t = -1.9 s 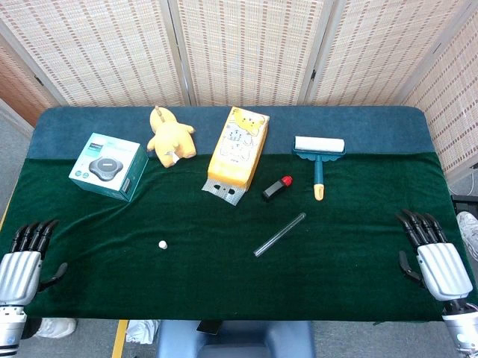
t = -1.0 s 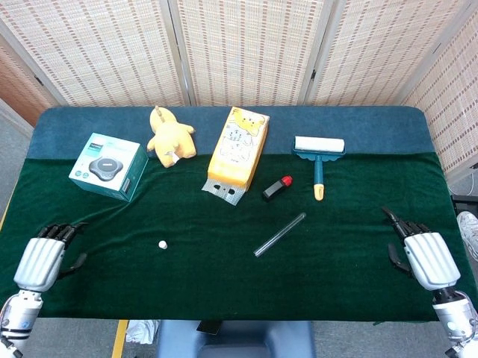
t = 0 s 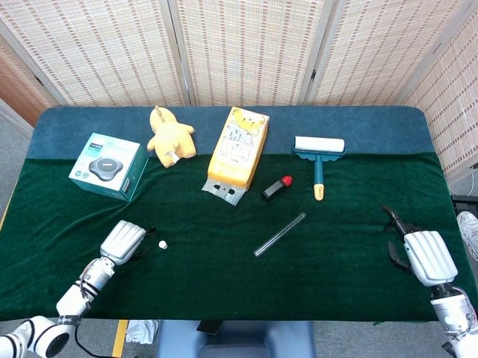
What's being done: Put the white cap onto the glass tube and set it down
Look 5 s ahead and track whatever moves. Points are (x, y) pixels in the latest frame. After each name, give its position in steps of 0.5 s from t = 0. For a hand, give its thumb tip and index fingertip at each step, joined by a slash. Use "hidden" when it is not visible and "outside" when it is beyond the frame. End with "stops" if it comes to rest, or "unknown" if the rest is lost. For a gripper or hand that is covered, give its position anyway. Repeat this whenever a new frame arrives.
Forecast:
white cap: (163, 245) (163, 245) (163, 245) (163, 245) (162, 244) (157, 242) (148, 243) stops
left robot hand: (147, 249)/(156, 233) (157, 250)/(165, 235) (160, 250)/(167, 236) (161, 250)/(166, 239) (160, 249)/(165, 239) (155, 246)/(159, 235) (146, 248)/(149, 236) (144, 248)/(148, 237) stops
right robot hand: (391, 243)/(384, 207) (393, 243)/(388, 207) (394, 244)/(388, 207) (394, 244)/(389, 208) (389, 242)/(383, 209) (361, 238)/(350, 213) (308, 239)/(294, 222) (284, 240)/(274, 227) (278, 238)/(269, 225) (277, 239)/(270, 227) (277, 240)/(271, 230)

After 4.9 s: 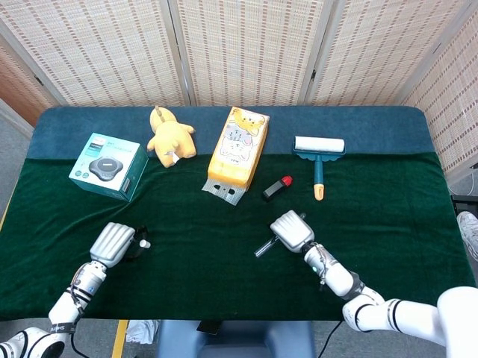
white cap: (145, 244) (142, 240) (148, 230) (162, 231) (176, 234) (183, 237) (187, 239) stops
clear glass tube: (280, 235) (278, 234) (265, 234) (247, 237) (230, 238) (221, 238) stops
left robot hand: (143, 248)/(146, 238) (140, 245)/(143, 234) (144, 236)/(148, 224) (158, 237)/(163, 224) (171, 239)/(177, 227) (178, 242)/(185, 230) (183, 244)/(190, 233) stops
right robot hand: (277, 240)/(271, 230) (275, 240)/(270, 229) (263, 240)/(258, 227) (243, 241)/(240, 229) (225, 243)/(222, 232) (215, 242)/(213, 232) (212, 242)/(210, 231) (214, 242)/(211, 232) (214, 242)/(211, 232) (212, 243)/(210, 233) (210, 244)/(207, 233)

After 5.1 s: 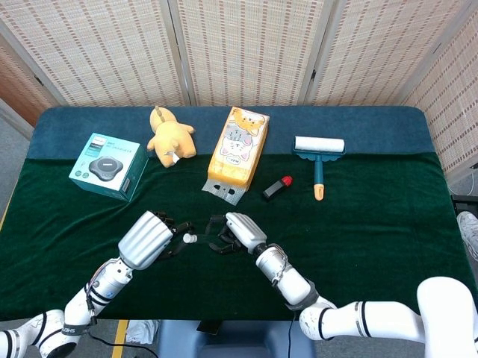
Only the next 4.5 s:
white cap: (190, 239) (191, 238) (189, 236) (197, 236) (221, 238) (235, 243) (234, 247) (231, 249) stops
clear glass tube: (217, 239) (217, 239) (217, 238) (226, 233) (249, 229) (261, 230) (261, 234) (259, 234) stops
left robot hand: (185, 243)/(192, 231) (187, 242)/(194, 230) (187, 242)/(200, 225) (176, 241)/(192, 213) (161, 238)/(175, 203) (152, 238)/(163, 201) (149, 240)/(159, 203) (147, 240)/(158, 202) (141, 237)/(149, 196) (123, 231)/(128, 181)
right robot hand: (210, 244)/(207, 233) (209, 244)/(206, 233) (208, 243)/(205, 232) (220, 238)/(217, 227) (248, 234)/(243, 220) (265, 236)/(259, 221) (266, 239)/(259, 226) (264, 240)/(255, 226) (266, 237)/(252, 216) (279, 226)/(264, 195)

